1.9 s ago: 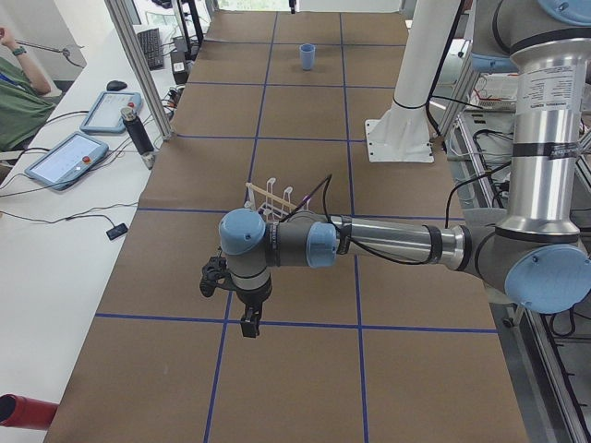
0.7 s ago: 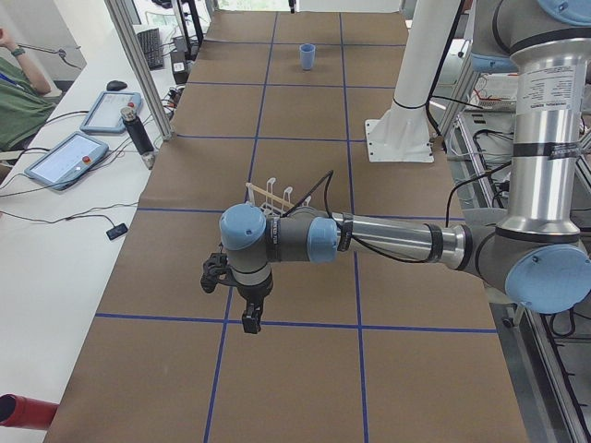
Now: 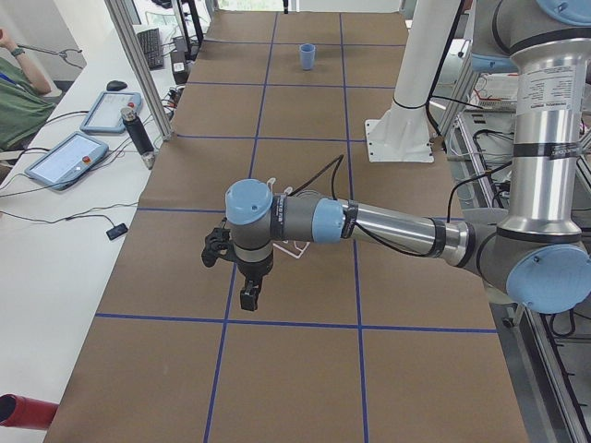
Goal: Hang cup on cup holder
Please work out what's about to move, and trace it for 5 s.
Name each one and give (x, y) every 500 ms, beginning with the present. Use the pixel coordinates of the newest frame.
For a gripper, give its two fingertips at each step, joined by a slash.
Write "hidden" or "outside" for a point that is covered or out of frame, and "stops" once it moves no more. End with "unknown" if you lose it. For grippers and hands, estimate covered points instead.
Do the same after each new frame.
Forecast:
light blue cup: (307, 56) (307, 56) (307, 56) (307, 56) (307, 56) (308, 55) (306, 52) (295, 45) (285, 38) (288, 36) (296, 34)
robot's left gripper: (253, 307)/(264, 276) (258, 297)/(270, 266) (261, 295)/(272, 263) (261, 295)/(272, 264) (262, 296)/(272, 264) (262, 296)/(272, 264) (257, 287)/(269, 256) (252, 254)/(262, 224) (251, 208)/(256, 178) (259, 156)/(258, 125) (272, 100)/(269, 71)
robot's right gripper: (286, 16)/(285, 8) (294, 29)/(291, 24) (303, 40)/(297, 35) (305, 46)/(299, 42) (306, 49)/(301, 44) (305, 51)/(304, 50) (304, 45)/(304, 45) (290, 39)/(289, 40) (282, 33)/(282, 34) (288, 36)/(287, 36) (298, 36)/(298, 37)

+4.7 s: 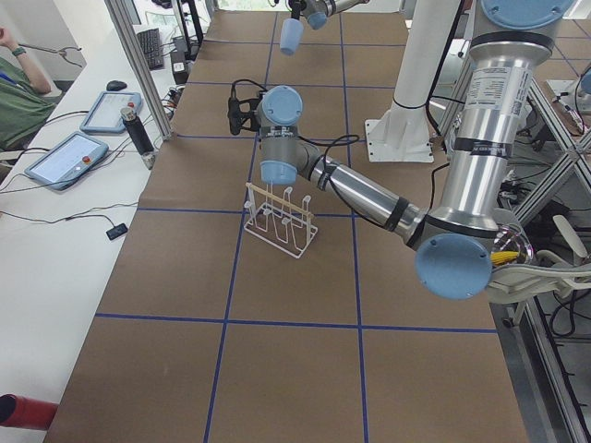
light blue cup: (291, 36) (298, 33) (305, 30) (312, 30) (316, 30) (316, 31) (316, 32) (316, 32) stops
robot's left gripper: (261, 137)/(260, 106) (278, 85)/(274, 56) (290, 62)/(283, 34) (303, 52)/(295, 26) (311, 50)/(303, 24) (319, 49)/(311, 23) (325, 47)/(316, 22) (327, 46)/(320, 24) (328, 44)/(321, 25) (329, 43)/(323, 25) (330, 49)/(324, 30)
robot's right gripper: (291, 36)/(291, 37) (300, 35)/(300, 36) (308, 31)/(308, 32) (315, 33)/(315, 34) (319, 36)/(319, 37) (321, 36)/(321, 37) (322, 37)/(322, 38) (322, 37)/(322, 38) (322, 35)/(322, 39) (324, 24)/(321, 45) (316, 22)/(312, 45)

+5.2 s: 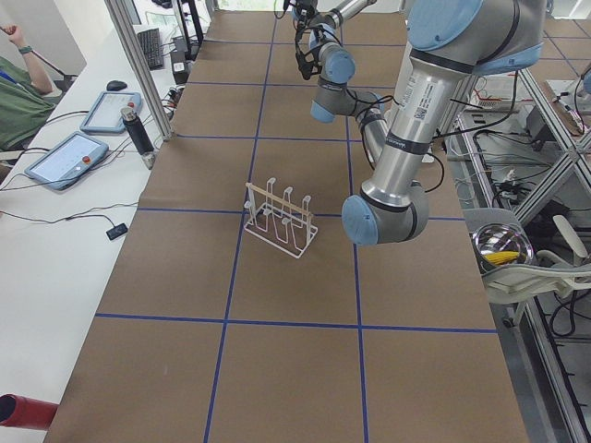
light blue cup: (317, 41) hidden hidden (278, 119) (272, 138) (270, 152) (268, 163) (270, 169) (272, 176) (273, 182) (274, 188)
robot's left gripper: (323, 53)/(318, 34) (295, 77)/(291, 57) (277, 100)/(274, 81) (277, 122)/(277, 105) (271, 139)/(273, 125) (265, 154)/(268, 142) (266, 162)/(269, 150) (269, 167)/(271, 155) (269, 174)/(271, 163) (269, 180)/(272, 167) (266, 177)/(271, 161)
robot's right gripper: (301, 22)/(297, 41) (272, 25)/(268, 32) (265, 22)/(260, 20) (268, 16)/(264, 10) (274, 14)/(271, 7) (279, 9)/(276, 1) stops

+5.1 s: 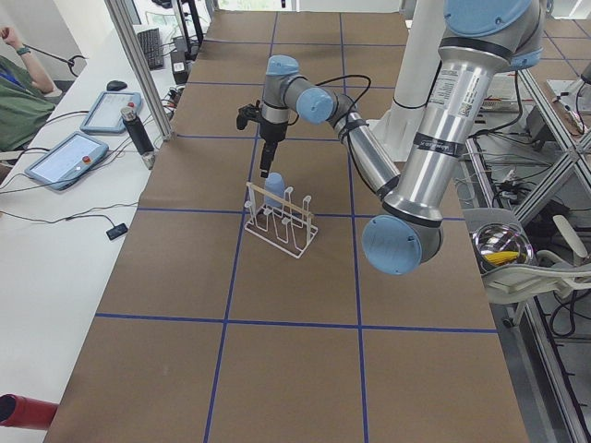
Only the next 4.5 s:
robot's left gripper: (264, 178)/(270, 162) (245, 215)/(250, 192) (237, 275)/(245, 246) (256, 330)/(262, 296) (268, 323)/(271, 289) stops
robot's right gripper: (283, 10)/(281, 2) (286, 7)/outside (291, 6)/outside stops

